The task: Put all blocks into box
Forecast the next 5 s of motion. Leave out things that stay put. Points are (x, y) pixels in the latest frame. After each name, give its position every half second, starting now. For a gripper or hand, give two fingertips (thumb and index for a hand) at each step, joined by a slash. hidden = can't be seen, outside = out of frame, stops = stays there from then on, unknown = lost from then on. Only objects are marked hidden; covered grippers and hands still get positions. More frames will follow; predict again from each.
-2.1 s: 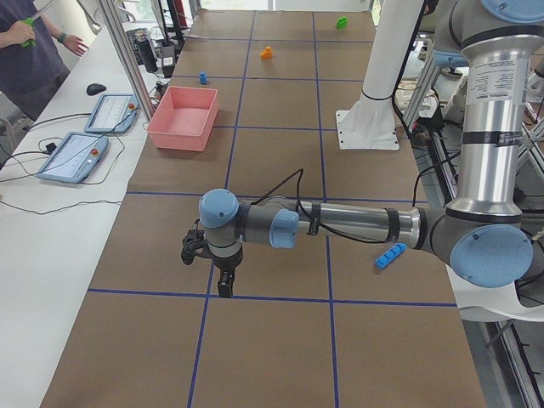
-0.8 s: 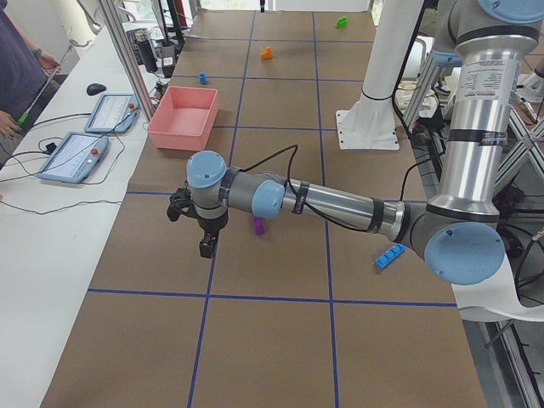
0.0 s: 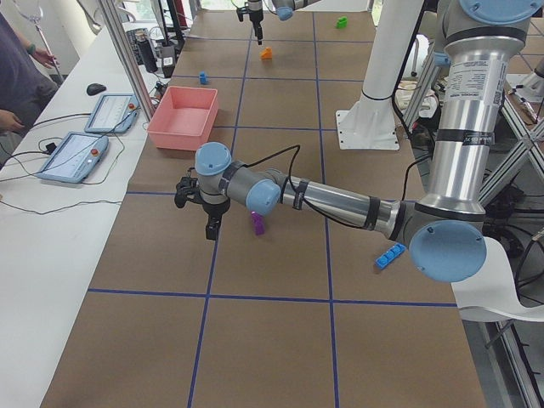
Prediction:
orange block: (266, 54) (266, 54) (266, 54) (265, 51) (263, 46) (261, 41) (252, 39) (241, 40) (230, 41) (222, 47) (217, 57)
human hand on the right: (55, 57)/(58, 65) (54, 53)/(57, 59) (52, 48)/(57, 54) (49, 47)/(55, 53) (45, 50)/(51, 56) (41, 53)/(46, 59) outside outside outside outside outside
robot's left gripper: (214, 237)/(221, 213) (214, 237)/(221, 212) (214, 236)/(221, 211) (212, 233)/(220, 208) (215, 227)/(223, 203) (220, 212)/(233, 192) (231, 215)/(250, 200) (246, 218)/(265, 206) (247, 220)/(266, 208) (248, 225)/(267, 213) (251, 228)/(270, 217)
robot's right gripper: (260, 46)/(257, 38) (263, 52)/(260, 44) (267, 57)/(264, 49) (269, 59)/(267, 52) (268, 57)/(266, 54) (264, 47)/(263, 44) (256, 38)/(256, 35) (243, 37)/(244, 35) (230, 43)/(232, 41) (225, 53)/(227, 51) (221, 62)/(223, 59)

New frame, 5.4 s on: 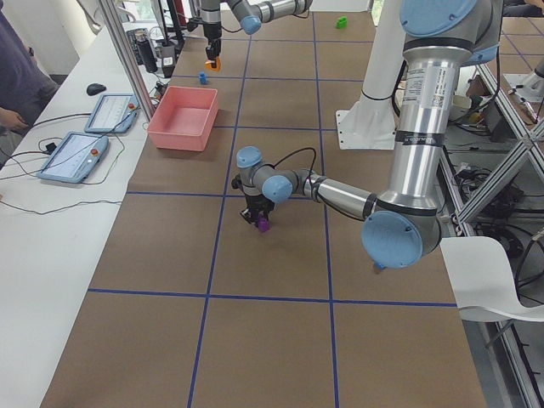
orange block: (212, 65) (204, 75) (196, 86) (195, 101) (201, 117) stops
purple block: (261, 222) (262, 206) (263, 191) (253, 163) (230, 124) (203, 112) (186, 110) (179, 112) (181, 116) (186, 125) (190, 133)
human hand on the left: (22, 118)/(28, 126) (21, 118)/(27, 126) (19, 119)/(25, 127) (23, 115)/(29, 124) (30, 109)/(37, 117) stops
human hand on the right: outside outside outside outside (49, 68)/(52, 76) (57, 67)/(59, 75) (60, 66)/(62, 74) (61, 66)/(64, 74) (61, 65)/(64, 73) (58, 59)/(62, 67) (55, 54)/(60, 62)
robot's left gripper: (255, 226)/(267, 219) (258, 217)/(265, 212) (261, 199)/(267, 194) (249, 169)/(254, 164) (228, 130)/(231, 123) (195, 116)/(198, 110) (180, 114)/(182, 108) (180, 120)/(183, 115) stops
robot's right gripper: (214, 69)/(216, 66) (205, 78)/(207, 75) (196, 93)/(198, 89) (192, 98)/(195, 91) (186, 78)/(191, 69) (190, 64)/(192, 54) (192, 63)/(194, 52) (193, 70)/(194, 59) (200, 79)/(200, 68) (202, 82)/(203, 71) (202, 81)/(202, 77)

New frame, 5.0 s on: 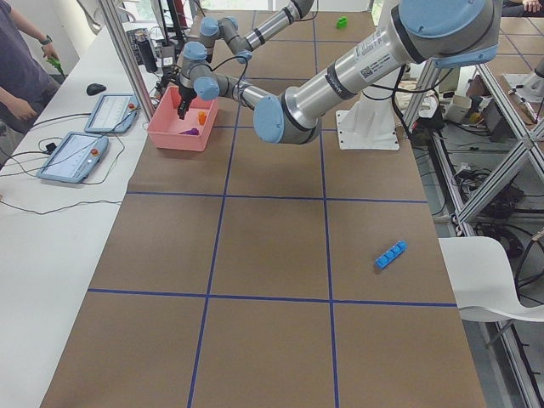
small blue block: hidden hidden hidden (180, 75) (182, 83) (186, 97) (195, 118) stops
human hand on the left: (31, 106)/(37, 114) (33, 103)/(38, 111) (38, 97)/(43, 105) (48, 86)/(55, 93) (51, 82)/(58, 89) (52, 82)/(58, 89) (57, 79)/(62, 85) (56, 79)/(61, 86) (53, 80)/(59, 87) stops
human hand on the right: (55, 54)/(60, 62) (63, 43)/(66, 51) (72, 36)/(74, 44) (84, 38)/(85, 46) (86, 35)/(89, 44) (82, 34)/(87, 42) (73, 45)/(78, 52) (75, 42)/(78, 51) (77, 37)/(79, 49) stops
robot's left gripper: (182, 119)/(186, 112) (185, 108)/(191, 94) (187, 105)/(197, 93) (202, 149)/(215, 137) (231, 186)/(242, 171) (265, 215)/(264, 197) (290, 249)/(281, 226) (318, 248)/(305, 228) (342, 255)/(327, 235) (355, 253)/(340, 234) (366, 255)/(350, 236)
robot's right gripper: (202, 81)/(202, 77) (195, 70)/(195, 66) (186, 61)/(187, 58) (180, 70)/(181, 66) (180, 88)/(181, 84) (181, 94)/(183, 89) (181, 89)/(185, 80) (192, 67)/(197, 58) (217, 43)/(217, 34) (234, 31)/(232, 23) (244, 26)/(242, 18)

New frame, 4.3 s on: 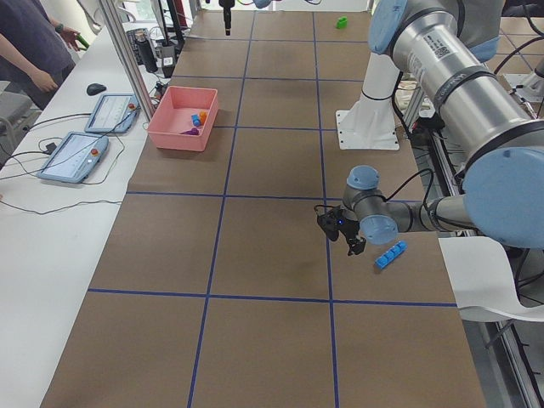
robot's left gripper: (350, 254)/(335, 235) (362, 254)/(347, 235) (372, 255)/(357, 236) (379, 257)/(364, 238) (385, 257)/(370, 239) (389, 260)/(373, 242) (393, 261)/(377, 242) (392, 262)/(379, 245) (392, 262)/(381, 247) (389, 260)/(384, 253) (387, 253)/(382, 247)
robot's right gripper: (229, 36)/(228, 26) (239, 27)/(238, 19) (253, 25)/(250, 17) (260, 23)/(257, 15) (262, 23)/(259, 15) (262, 23)/(259, 15) (262, 23)/(259, 15) (262, 23)/(259, 15) (262, 22)/(259, 14) (264, 20)/(261, 12) (266, 18)/(262, 10)

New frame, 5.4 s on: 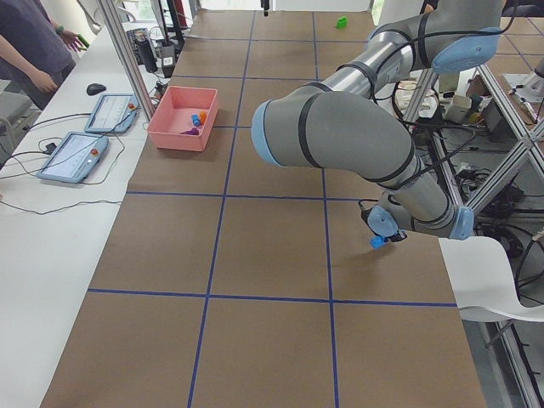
long blue block: (386, 237) (383, 221) hidden hidden hidden hidden (338, 145) (332, 144) (317, 131) (302, 118) (287, 106)
robot's left gripper: (386, 241)/(380, 235) (383, 226)/(378, 220) (379, 207)/(374, 202) (374, 191)/(369, 186) (364, 170)/(359, 164) (354, 152)/(349, 147) (339, 146)/(334, 140) (333, 144)/(328, 139) (323, 136)/(318, 130) (307, 119)/(302, 113) (286, 108)/(283, 101)
robot's right gripper: (266, 18)/(263, 10) (266, 18)/(263, 10) (266, 18)/(263, 10) (268, 19)/(265, 11) (271, 20)/(269, 12) (273, 20)/(271, 12) (280, 20)/(278, 12) (300, 20)/(296, 12) (317, 19)/(310, 12) (322, 21)/(315, 15) (328, 21)/(321, 14)

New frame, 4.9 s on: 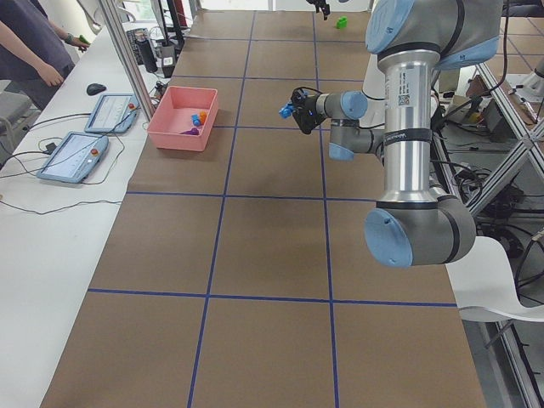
long blue block: (292, 108) (274, 103) (256, 97) (240, 95) (225, 95) (211, 96) (205, 105) (199, 113) (194, 120) stops
green block: (341, 23) (341, 23) (341, 23) (341, 23) (340, 23) (339, 24) (331, 21) (323, 18) (317, 16) hidden hidden
robot's left gripper: (292, 111)/(288, 104) (269, 98)/(266, 92) (254, 96)/(250, 90) (243, 98)/(239, 91) (227, 100)/(223, 94) (213, 99)/(209, 94) (201, 99)/(197, 93) (193, 103)/(189, 98) (198, 110)/(185, 94) (190, 108)/(176, 91) (175, 116)/(163, 97)
robot's right gripper: (326, 21)/(318, 15) (337, 20)/(329, 14) (344, 22)/(335, 16) (345, 23)/(337, 17) (344, 24)/(338, 20) (341, 24)/(338, 23) (340, 26)/(337, 25) (332, 24)/(329, 23) (314, 16)/(312, 13) outside outside

